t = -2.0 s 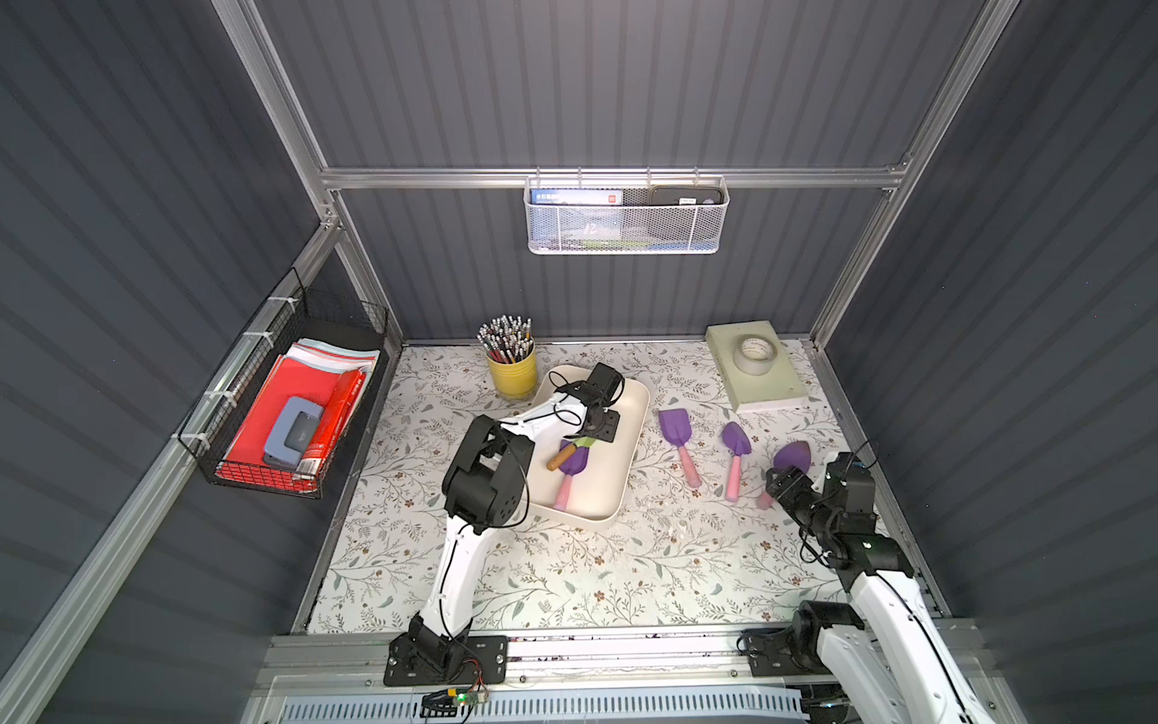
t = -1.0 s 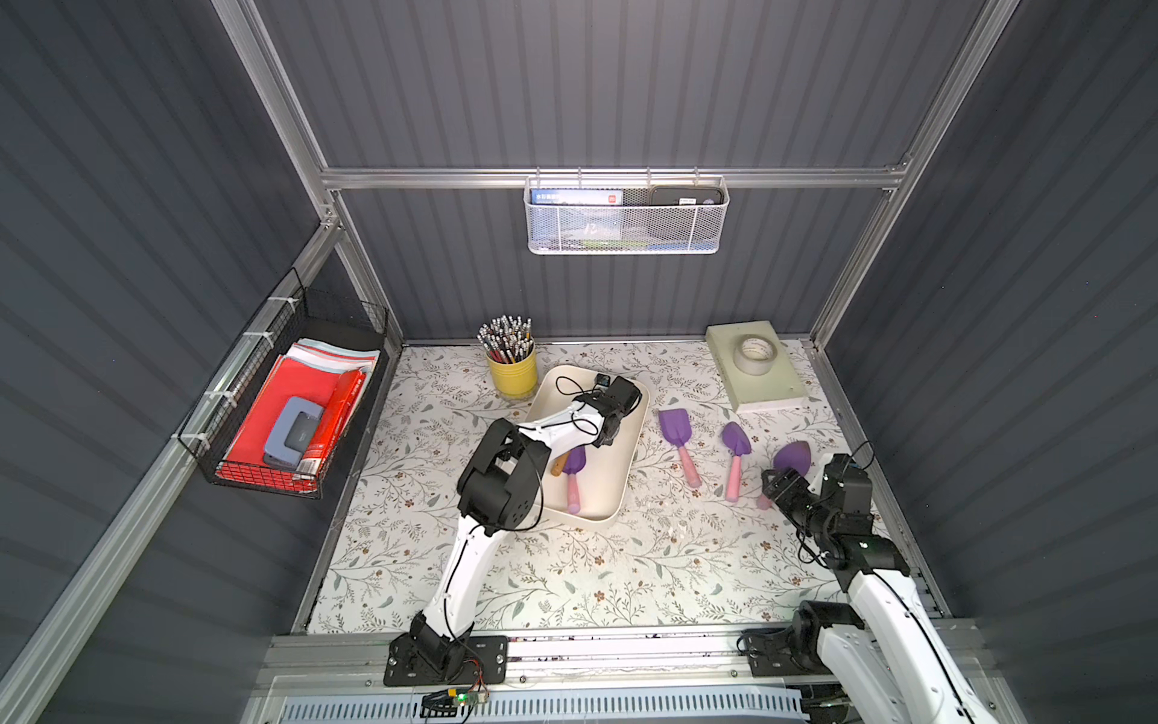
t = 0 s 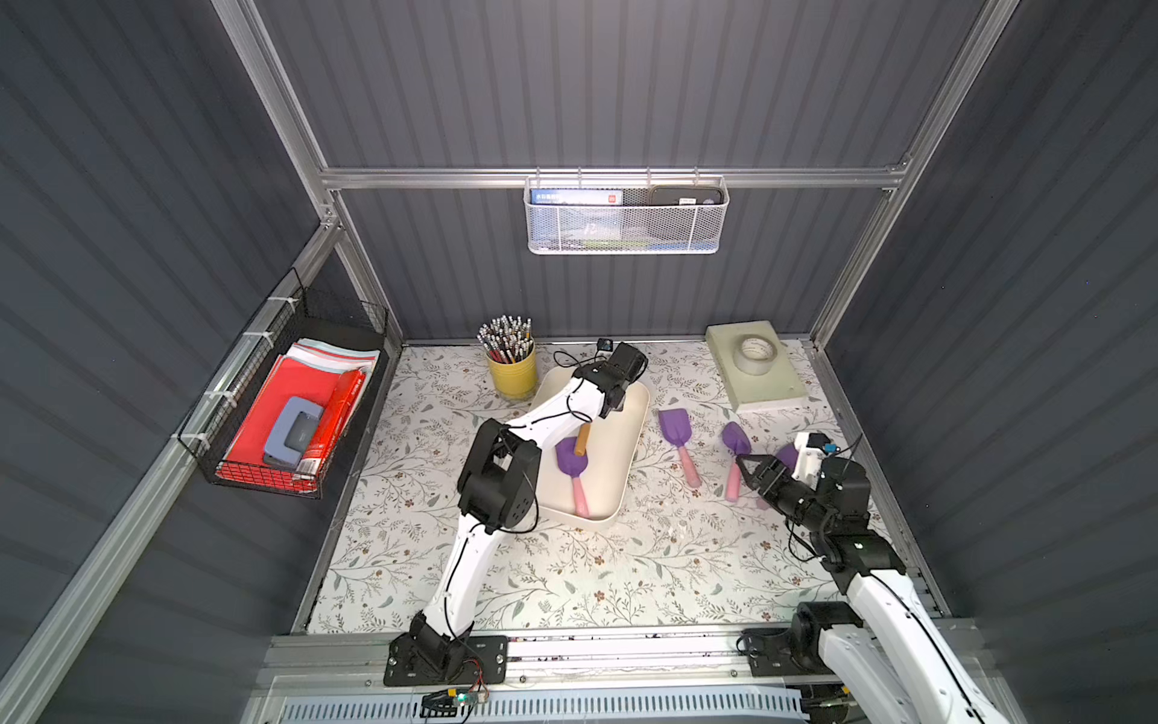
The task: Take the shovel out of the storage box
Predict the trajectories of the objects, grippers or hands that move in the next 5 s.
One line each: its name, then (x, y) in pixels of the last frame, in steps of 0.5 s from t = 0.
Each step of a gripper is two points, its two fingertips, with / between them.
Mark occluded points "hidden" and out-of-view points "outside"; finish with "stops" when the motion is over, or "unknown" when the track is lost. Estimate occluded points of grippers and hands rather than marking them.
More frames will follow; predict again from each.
green shovel with wooden handle: (586, 422) (620, 400) (654, 386) (662, 378) (662, 375) (677, 377) (712, 408) (708, 437) stops
robot's left gripper: (593, 393)/(594, 393) (624, 369)/(626, 369) (661, 351)/(662, 351) (664, 349)/(666, 349) (664, 348)/(665, 348) (633, 349)/(673, 342) (572, 341)/(613, 330) (577, 356)/(617, 346) (562, 374)/(603, 367) (552, 450)/(585, 443) (552, 465)/(582, 458)
robot's right gripper: (738, 457)/(755, 473) (673, 446)/(694, 452) (658, 408)/(677, 414) (644, 407)/(661, 413) (646, 403)/(653, 405) (661, 406)/(669, 409) (702, 440)/(711, 443) (702, 459)/(712, 462) (703, 453)/(724, 459) (705, 418)/(729, 425) (705, 426)/(728, 432)

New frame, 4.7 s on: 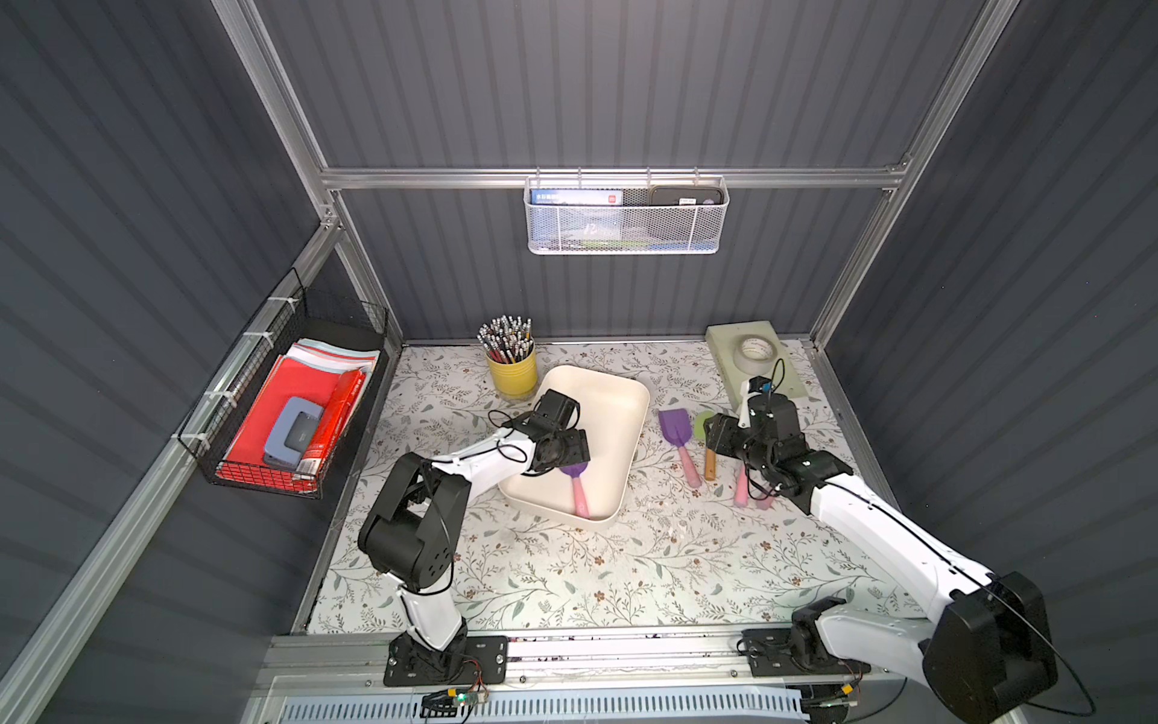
purple square shovel with pink handle: (574, 474) (577, 474) (581, 474) (589, 473) (596, 466) (604, 426) (610, 408) (613, 404) (615, 396) (695, 383) (798, 400)
robot's left gripper: (554, 457)/(585, 450) (557, 463)/(584, 458) (568, 464)/(581, 461) (578, 459)/(578, 459) (580, 454)/(581, 454) (588, 407)/(589, 407) (593, 392)/(594, 392) (598, 389)/(598, 389) (600, 387)/(600, 387) (578, 383)/(616, 373) (570, 381)/(608, 370)
robot's right gripper: (705, 423)/(729, 429) (703, 426)/(727, 432) (703, 426)/(727, 432) (703, 430)/(727, 436) (701, 431)/(724, 438) (666, 433)/(685, 437) (631, 432)/(640, 437) (608, 437)/(615, 441) (612, 437)/(617, 440) (665, 425)/(670, 429) (782, 440)/(788, 448)

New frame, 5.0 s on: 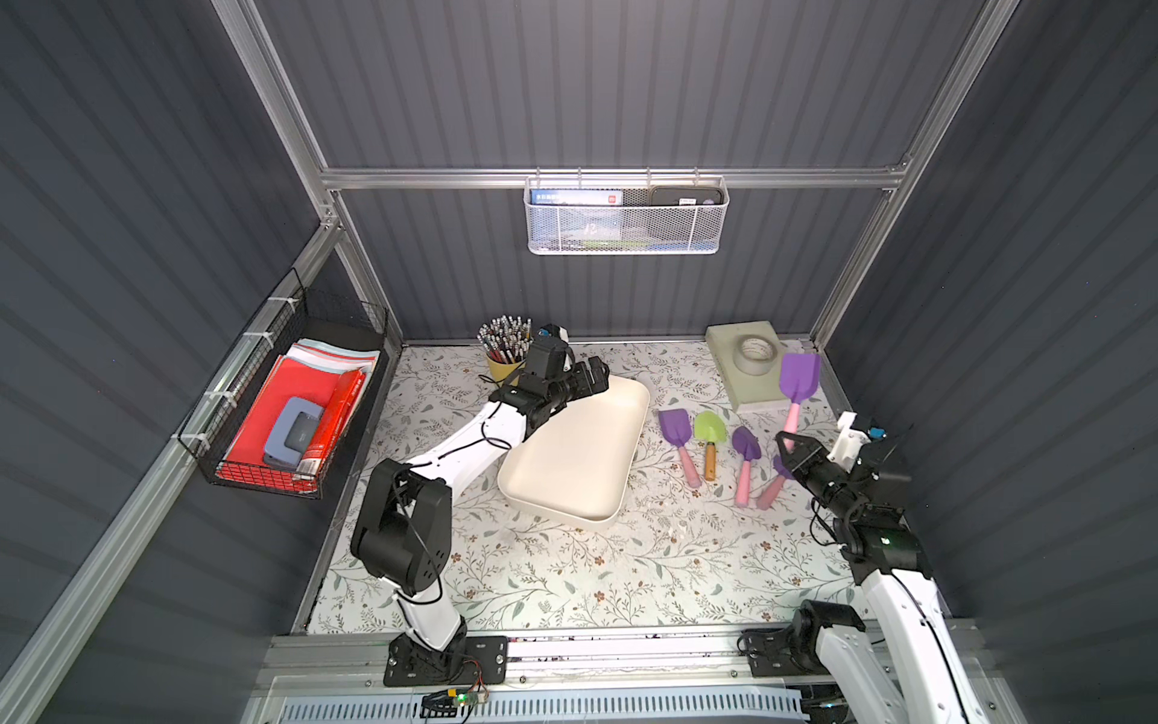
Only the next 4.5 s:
purple square shovel with pink handle: (798, 396) (801, 448) (803, 489) (799, 493) (796, 496) (796, 496) hidden hidden hidden hidden
robot's left gripper: (570, 380)/(607, 369) (570, 387)/(607, 376) (570, 386)/(607, 375) (568, 387)/(606, 376) (534, 348)/(579, 339) (472, 334)/(522, 329) (463, 397)/(506, 400) (448, 415)/(493, 414) (431, 415)/(477, 407) (430, 416)/(475, 407)
robot's right gripper: (778, 435)/(785, 443) (808, 482)/(813, 493) (788, 506)/(791, 517) (789, 496)/(800, 525) (842, 448)/(864, 492) (796, 366)/(835, 390) (766, 417)/(812, 429) (767, 441)/(811, 454) (763, 426)/(808, 437) (763, 428)/(807, 438)

